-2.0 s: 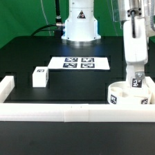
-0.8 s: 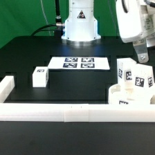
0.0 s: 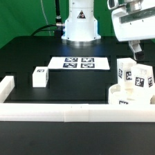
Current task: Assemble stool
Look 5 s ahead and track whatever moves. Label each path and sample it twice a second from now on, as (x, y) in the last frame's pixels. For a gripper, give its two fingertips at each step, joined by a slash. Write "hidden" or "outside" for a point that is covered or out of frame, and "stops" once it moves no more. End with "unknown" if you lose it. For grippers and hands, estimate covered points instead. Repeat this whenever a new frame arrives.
white stool leg: (143, 82) (143, 82) (143, 82) (143, 82) (143, 82) (143, 82) (143, 82) (144, 82) (145, 82) stops
gripper: (141, 59)/outside (136, 62)/outside (137, 63)/outside (136, 64)/outside (137, 66)/outside (137, 73)/outside (135, 78)/(153, 72) (139, 76)/(149, 74) (138, 76)/(153, 74) (140, 75)/outside (142, 74)/outside

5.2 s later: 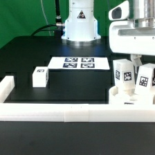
round white stool seat: (131, 98) (130, 96) (130, 96) (129, 95) (128, 93) stops
white stool leg: (124, 77) (125, 75) (124, 75) (126, 74) (127, 73) stops
gripper: (143, 74)/outside (151, 73)/outside (153, 74)/(154, 77) (154, 74)/(147, 77) (154, 71)/(144, 75) (133, 56)/(122, 55) (127, 56)/(119, 55) (79, 56)/(73, 54) (76, 58)/(75, 56) (62, 60)/(76, 59) (49, 62)/(75, 62)

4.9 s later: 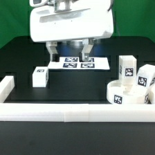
white stool leg: (40, 77) (40, 77) (40, 77) (40, 77) (40, 77) (40, 77) (40, 77) (40, 77) (40, 77) (39, 77) (41, 71)
gripper: (56, 61)/(80, 61) (42, 62)/(70, 63) (22, 64)/(49, 65) (32, 65)/(58, 64) (24, 67)/(50, 67) (27, 67)/(52, 67) (27, 69)/(51, 68) (24, 74)/(48, 73) (24, 80)/(47, 80) (27, 81)/(46, 81) (31, 78)/(43, 78)

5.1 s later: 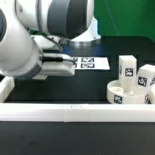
white stool leg: (41, 69) (48, 53) (50, 53) (55, 57) (63, 62) (79, 66) (96, 67) (108, 68) (118, 70) (118, 72) (119, 75)
gripper: (32, 74)/(44, 74) (41, 54)/(54, 54) (40, 57)/(54, 57) (41, 54)/(56, 54) (47, 49)/(62, 50) (78, 52)/(93, 53) (87, 52)/(103, 53) (105, 54)/(121, 54) (110, 55)/(126, 55) (110, 58)/(126, 58) (112, 64)/(127, 65)

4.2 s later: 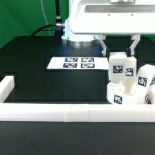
white stool leg: (117, 70) (118, 73) (119, 77) (120, 80) stops
gripper: (110, 56)/(126, 56) (110, 60)/(126, 60) (112, 66)/(128, 67) (109, 67)/(134, 68) (97, 56)/(129, 57) (98, 58)/(129, 59) (100, 58)/(130, 58) (104, 60)/(134, 60) (109, 66)/(138, 66) (111, 68)/(134, 68) (114, 68)/(129, 68)

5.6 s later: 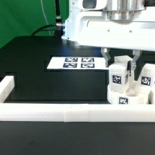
round white stool seat: (129, 94) (129, 95) (129, 96) (130, 98) (131, 99) stops
white stool leg: (124, 73) (116, 78) (115, 82) (118, 85) (118, 86) stops
white stool leg: (147, 80) (140, 75) (134, 73) (129, 74) (129, 75) (128, 75) stops
white stool leg: (119, 80) (132, 80) (139, 81) (143, 82) (143, 82) stops
gripper: (113, 67)/(128, 69) (131, 68)/(143, 70) (134, 68)/(142, 71) (145, 69)/(145, 71) (147, 69)/(144, 72) (149, 54)/(147, 56) (141, 58)/outside (134, 59)/outside (133, 61)/outside (134, 61)/outside (136, 64)/outside

